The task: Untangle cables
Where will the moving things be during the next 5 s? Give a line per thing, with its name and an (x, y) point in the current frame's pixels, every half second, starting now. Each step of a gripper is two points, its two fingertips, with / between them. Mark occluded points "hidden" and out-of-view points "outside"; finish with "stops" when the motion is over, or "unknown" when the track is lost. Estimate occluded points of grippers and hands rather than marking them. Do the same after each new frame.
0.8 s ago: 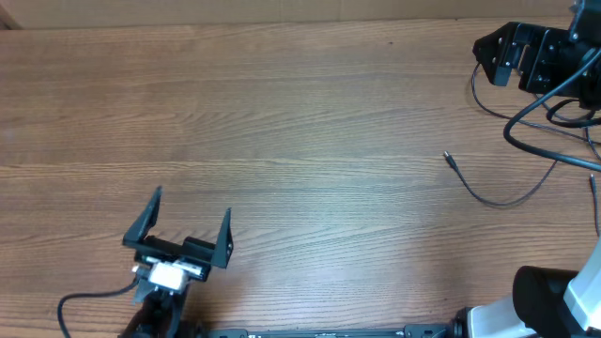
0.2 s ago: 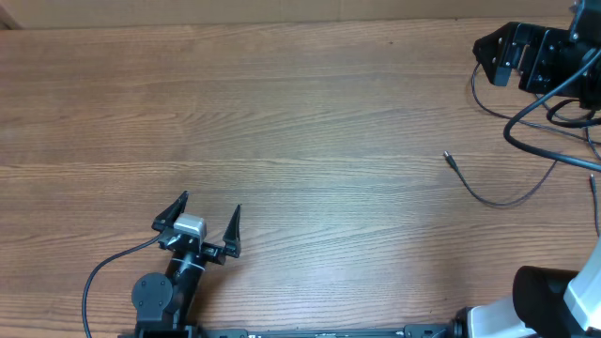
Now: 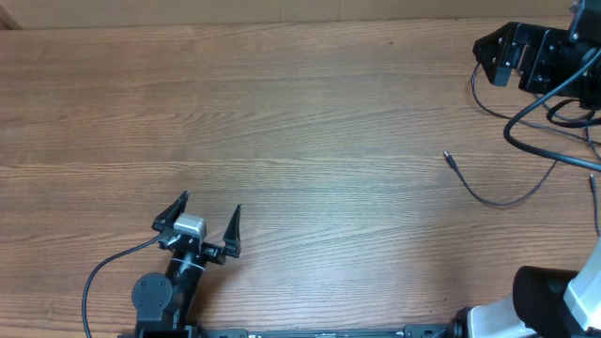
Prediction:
robot's right gripper: (478, 49)/(538, 56) (478, 49)/(538, 56) (478, 48)/(538, 56) (480, 44)/(540, 50) (467, 52)/(530, 44) (461, 96)/(525, 77) (449, 129)/(509, 111) (449, 167)/(514, 144) (448, 185)/(513, 165) (441, 177)/(493, 170) (440, 187)/(490, 187)

